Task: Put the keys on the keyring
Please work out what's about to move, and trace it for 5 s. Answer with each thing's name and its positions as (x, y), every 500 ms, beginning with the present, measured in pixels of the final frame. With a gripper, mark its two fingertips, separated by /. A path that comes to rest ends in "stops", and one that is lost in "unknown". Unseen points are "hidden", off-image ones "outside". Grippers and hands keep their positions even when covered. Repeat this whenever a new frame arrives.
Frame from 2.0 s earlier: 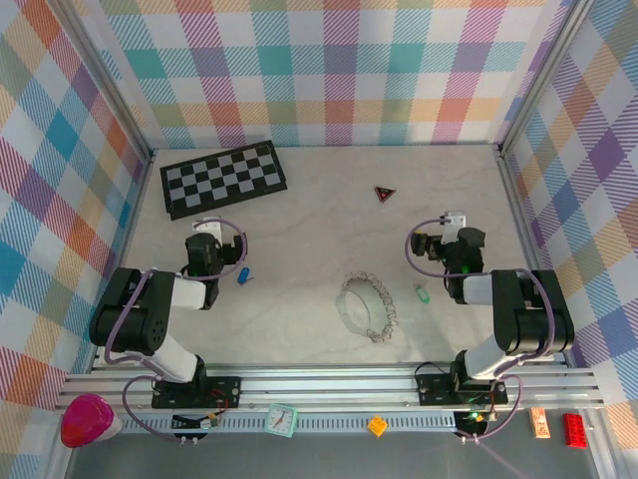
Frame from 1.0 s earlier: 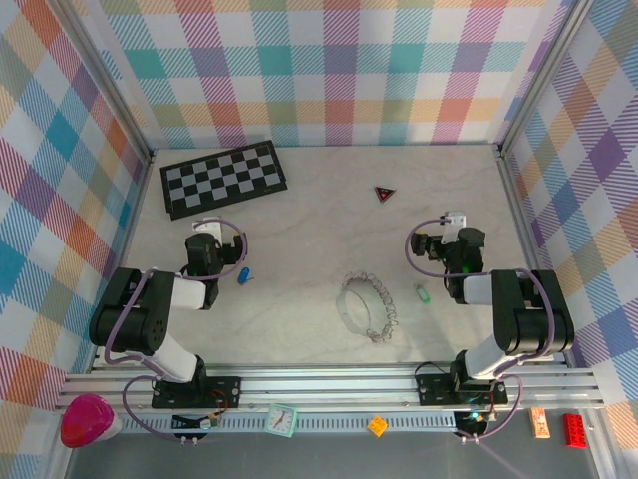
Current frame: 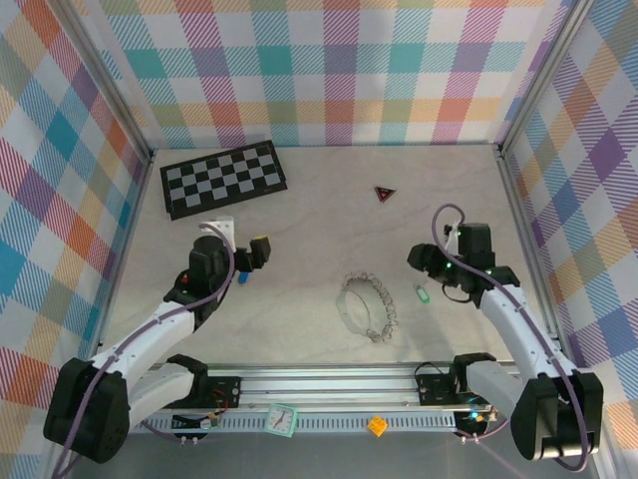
large metal keyring with small rings: (366, 306) (366, 306) (366, 306) (366, 306) (366, 306) (366, 307) (363, 307) hidden (334, 286) (329, 281) (315, 298)
robot's left gripper: (232, 237)/(263, 238) (274, 270)/(303, 275) (272, 274)/(301, 275) (265, 276)/(293, 276) (262, 277)/(291, 277) (260, 276)/(289, 276) (258, 273)/(288, 273) (264, 244)/(291, 251) (267, 211)/(285, 219) (292, 232)/(300, 241) (306, 259)/(309, 264)
robot's right gripper: (410, 257)/(426, 265) (381, 313)/(391, 315) (363, 329)/(373, 326) (362, 332)/(372, 327) (363, 335)/(370, 331) (367, 335)/(370, 334) (368, 329)/(368, 329) (361, 294)/(361, 294) (343, 262)/(343, 262) (330, 262)/(330, 262) (323, 272)/(323, 272)

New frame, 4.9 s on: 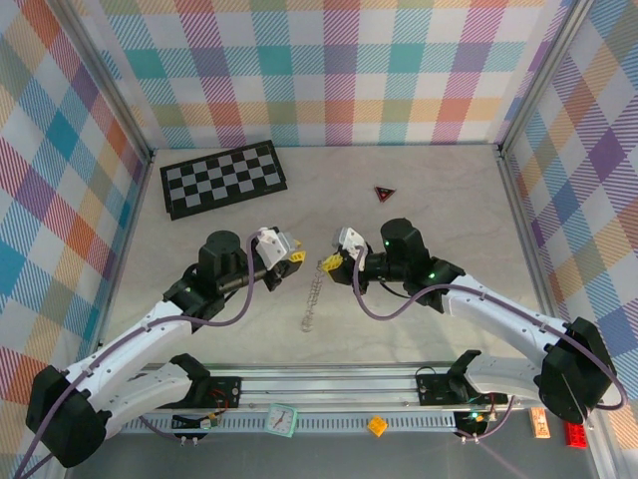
large metal keyring with small rings: (314, 295) (319, 304) (322, 311) (321, 308) (319, 302) (317, 308) (313, 318) stops
robot's left gripper: (300, 246)/(305, 253) (308, 270)/(310, 274) (313, 286)/(314, 293) (318, 283)/(319, 291) (318, 291)/(318, 291) (314, 292)/(314, 292) (313, 298)/(313, 298) (315, 298)/(315, 298) (313, 289)/(314, 303) (306, 294)/(310, 308) (313, 296)/(316, 304)
robot's right gripper: (324, 267)/(324, 267) (326, 279)/(326, 279) (324, 282)/(324, 282) (320, 286)/(320, 286) (326, 292)/(327, 277) (330, 298)/(330, 288) (322, 301)/(322, 291) (319, 300)/(319, 295) (318, 301)/(318, 301) stops

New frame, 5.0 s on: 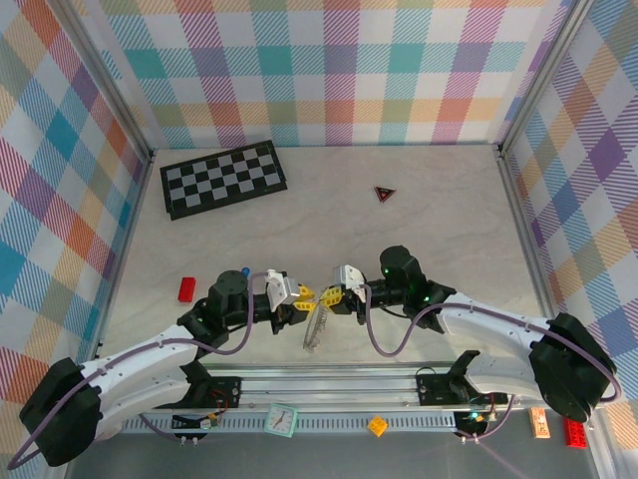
large metal keyring with small rings: (316, 322) (318, 319) (315, 306) (316, 319) (316, 321) (316, 322) (319, 319) (323, 314) (328, 312) (329, 319) (332, 320)
robot's left gripper: (313, 296)/(316, 304) (317, 303)/(317, 303) (311, 291)/(311, 291) (308, 301)/(308, 301) (311, 300)/(311, 300) (303, 288)/(306, 299) (309, 290)/(312, 301) (314, 294)/(316, 303) (317, 299)/(317, 299) (318, 301)/(318, 301) (318, 305)/(318, 305)
robot's right gripper: (321, 303)/(321, 303) (322, 302)/(322, 301) (325, 301)/(326, 290) (321, 306)/(322, 295) (315, 303)/(315, 299) (322, 302)/(322, 302) (320, 300)/(320, 300) (320, 301)/(320, 301) (319, 300)/(319, 298) (327, 303)/(327, 295) (324, 305)/(324, 302)

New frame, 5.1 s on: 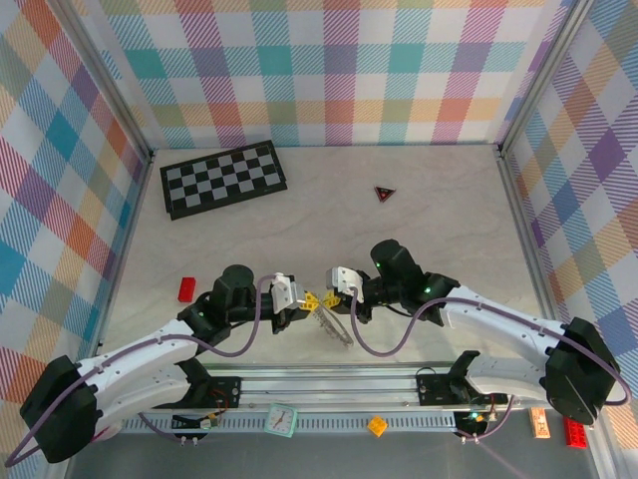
large metal keyring with small rings: (332, 320) (329, 322) (325, 320) (322, 319) (319, 324) (322, 327) (324, 326) (324, 314) (325, 307) stops
robot's left gripper: (318, 304)/(318, 304) (317, 300)/(318, 306) (319, 305)/(319, 305) (318, 305)/(318, 305) (320, 307)/(320, 307) (323, 312)/(323, 312) (323, 307)/(323, 307) (322, 294)/(322, 294) stops
robot's right gripper: (324, 304)/(324, 304) (323, 304)/(323, 304) (321, 304)/(321, 304) (336, 298)/(336, 293) (325, 300)/(326, 296) (326, 287)/(328, 279) (355, 290)/(363, 283) (377, 276)/(388, 272) (406, 284)/(421, 288) (413, 279)/(427, 284) (412, 282)/(423, 285)

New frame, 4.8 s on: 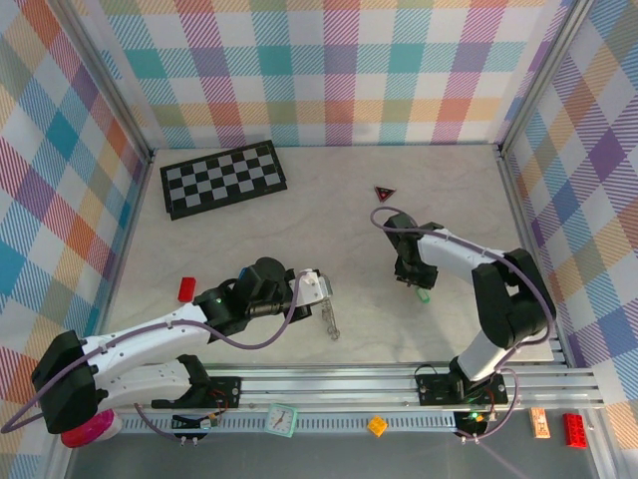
robot's right gripper: (411, 279)/(423, 282) (417, 285)/(423, 287) (417, 286)/(424, 288) (418, 286)/(423, 287) (419, 285)/(420, 285) (411, 282)/(411, 282) stops

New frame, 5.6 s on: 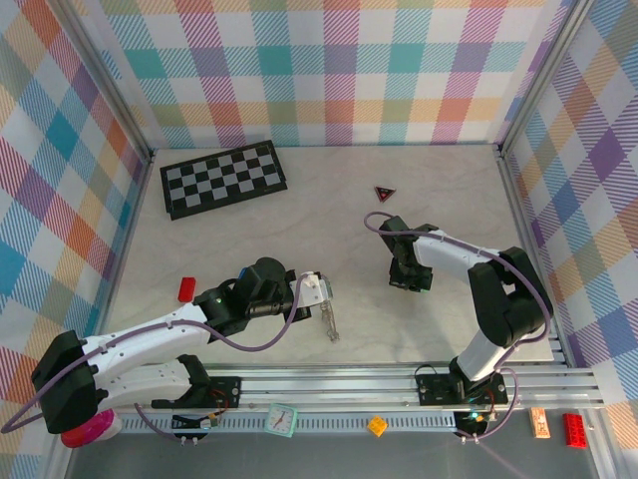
key with green tag: (419, 287) (419, 286) (384, 269) (358, 278) (335, 288) (331, 285) stops
robot's right gripper: (409, 286)/(411, 287) (408, 284)/(408, 284) (378, 263)/(378, 263) (351, 276)/(351, 276) (335, 287)/(335, 286) (329, 284)/(329, 284) stops

